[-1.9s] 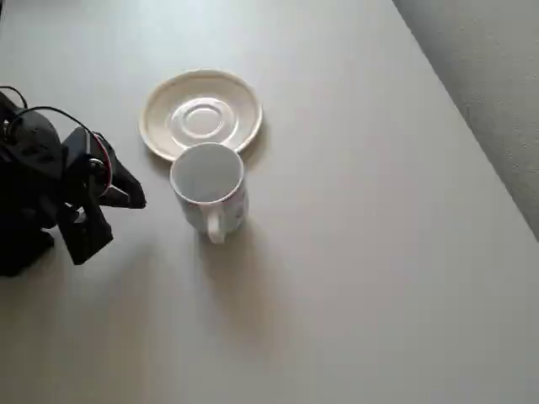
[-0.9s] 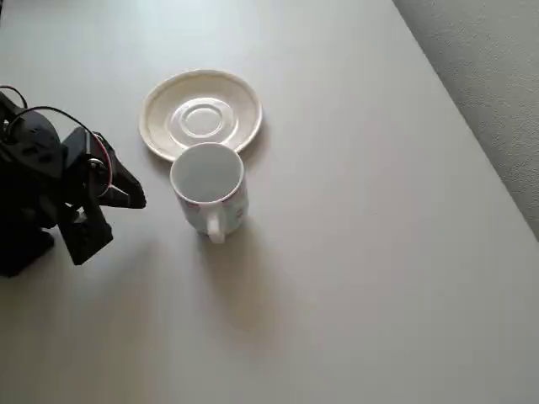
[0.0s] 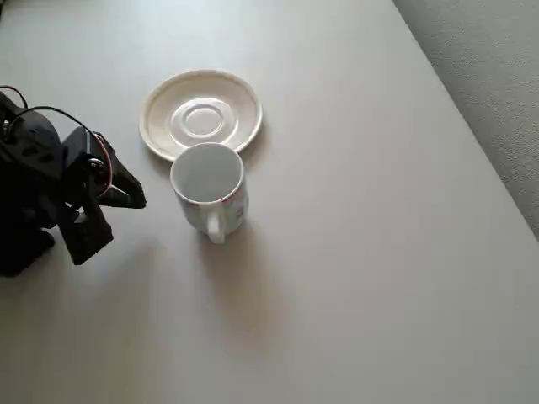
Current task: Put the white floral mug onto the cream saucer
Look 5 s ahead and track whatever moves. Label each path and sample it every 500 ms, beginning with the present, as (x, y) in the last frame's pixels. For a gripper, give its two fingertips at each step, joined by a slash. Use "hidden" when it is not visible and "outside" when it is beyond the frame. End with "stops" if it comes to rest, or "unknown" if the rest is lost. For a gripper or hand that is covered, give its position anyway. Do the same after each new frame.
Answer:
white floral mug: (210, 191) (210, 191) (210, 191) (210, 191) (203, 190) (196, 188) (186, 166) (179, 113) (178, 85) (189, 92) (199, 99)
black robot gripper: (143, 207)/(145, 203) (148, 205)/(161, 194) (153, 202)/(178, 185) (158, 199)/(195, 177) (161, 201)/(186, 184) (164, 203)/(178, 192) (159, 181)/(166, 173) (154, 130)/(161, 123) (156, 104)/(162, 96) (166, 115)/(172, 106) (177, 125)/(183, 115)

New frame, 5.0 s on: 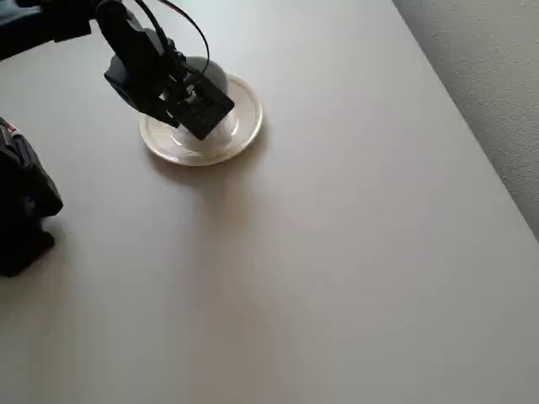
white floral mug: (199, 99) (192, 96) (188, 94) stops
black robot gripper: (177, 125)/(183, 115) (171, 129)/(182, 106) (165, 122)/(179, 92) (159, 99)/(168, 79) (152, 131)/(156, 123) (150, 201)/(152, 197) (149, 207)/(150, 203) (147, 213)/(149, 209) stops

